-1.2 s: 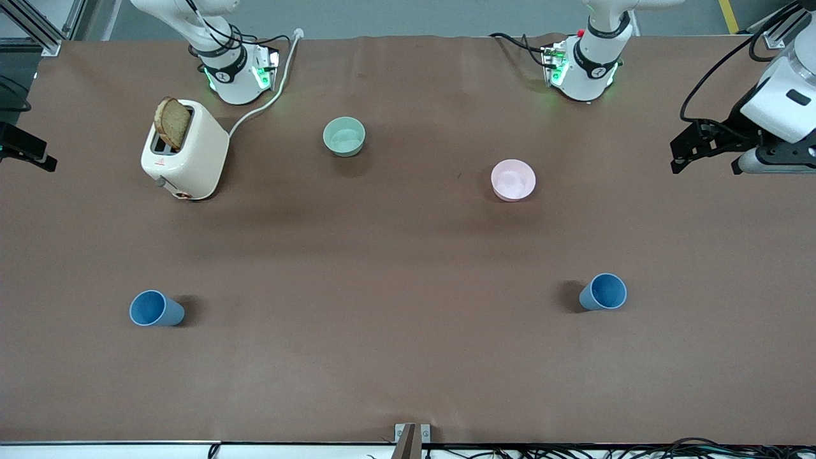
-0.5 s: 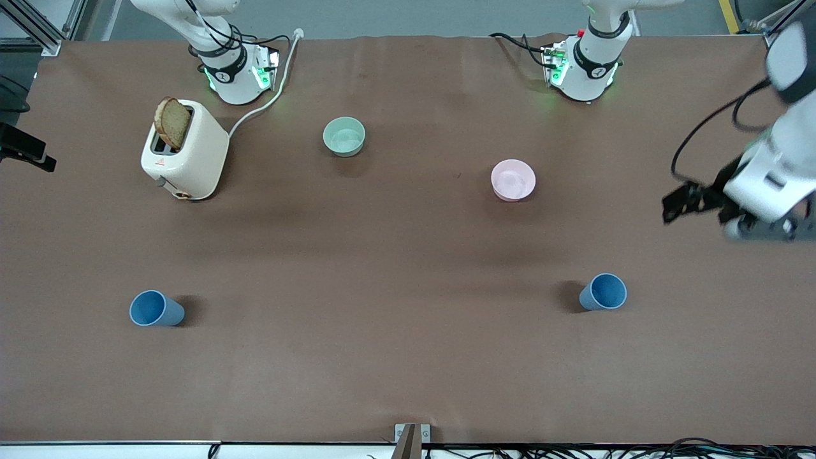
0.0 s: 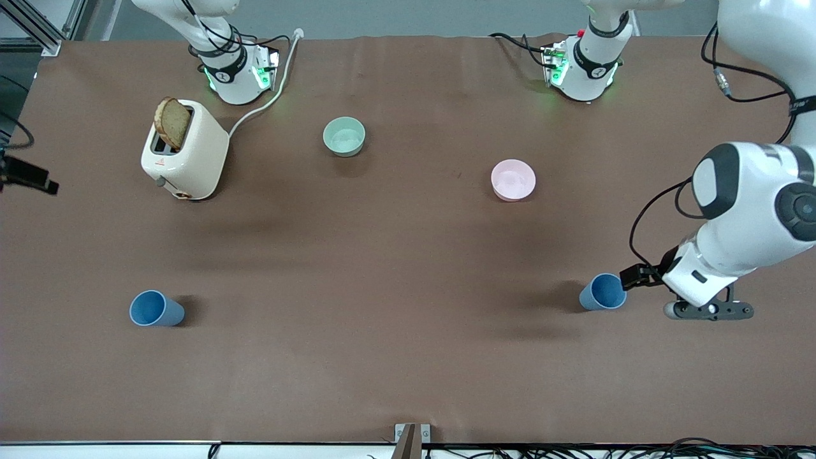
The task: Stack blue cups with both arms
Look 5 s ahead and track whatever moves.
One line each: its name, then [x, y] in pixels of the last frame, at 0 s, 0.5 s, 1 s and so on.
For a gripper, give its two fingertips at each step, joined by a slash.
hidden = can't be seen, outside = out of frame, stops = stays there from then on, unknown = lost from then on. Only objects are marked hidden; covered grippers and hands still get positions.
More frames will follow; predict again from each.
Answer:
blue cup: [603, 292] [601, 292] [598, 292] [595, 292] [503, 266] [432, 246] [421, 245] stops
blue cup: [156, 309] [156, 309] [156, 309] [156, 309] [156, 309] [154, 306] [121, 276] [106, 202] [206, 208] [291, 218] [370, 227]
robot's left gripper: [626, 287]/[668, 287] [628, 291]/[659, 290] [612, 289]/[637, 289] [611, 291]/[613, 290] [520, 268]/[522, 268] [439, 240]/[441, 240] [427, 249]/[440, 248] [519, 253]/[563, 242] [661, 202]/[720, 198] [703, 153]/[763, 155] [681, 142]/[740, 146]
robot's right gripper: [5, 188]/[56, 190] [58, 259]/[98, 263] [104, 293]/[140, 296] [112, 311]/[147, 311] [131, 315]/[151, 314] [141, 310]/[143, 310] [104, 281]/[105, 281] [74, 199]/[76, 198] [185, 211]/[187, 211] [300, 231]/[301, 231] [388, 231]/[389, 231]

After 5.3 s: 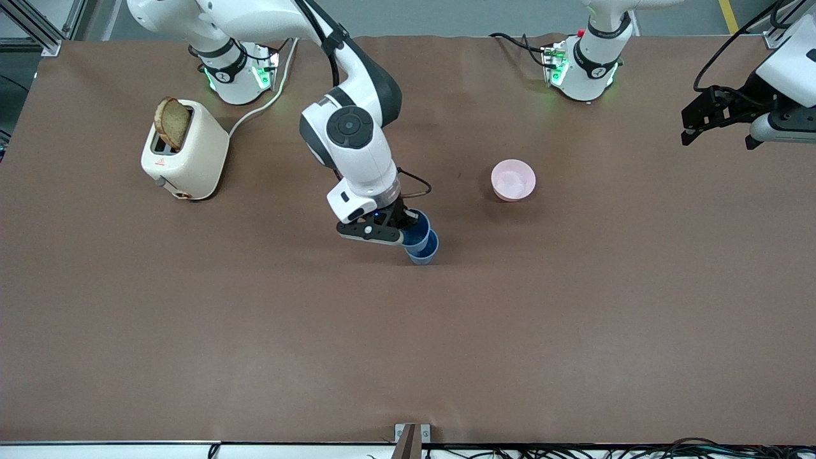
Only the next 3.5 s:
robot's right gripper: [395, 232]/[397, 232] [405, 230]/[406, 230] [396, 236]/[415, 238] [316, 247]/[357, 254] [159, 226]/[204, 230] [82, 198]/[126, 204] outside/[34, 186] outside/[21, 169]

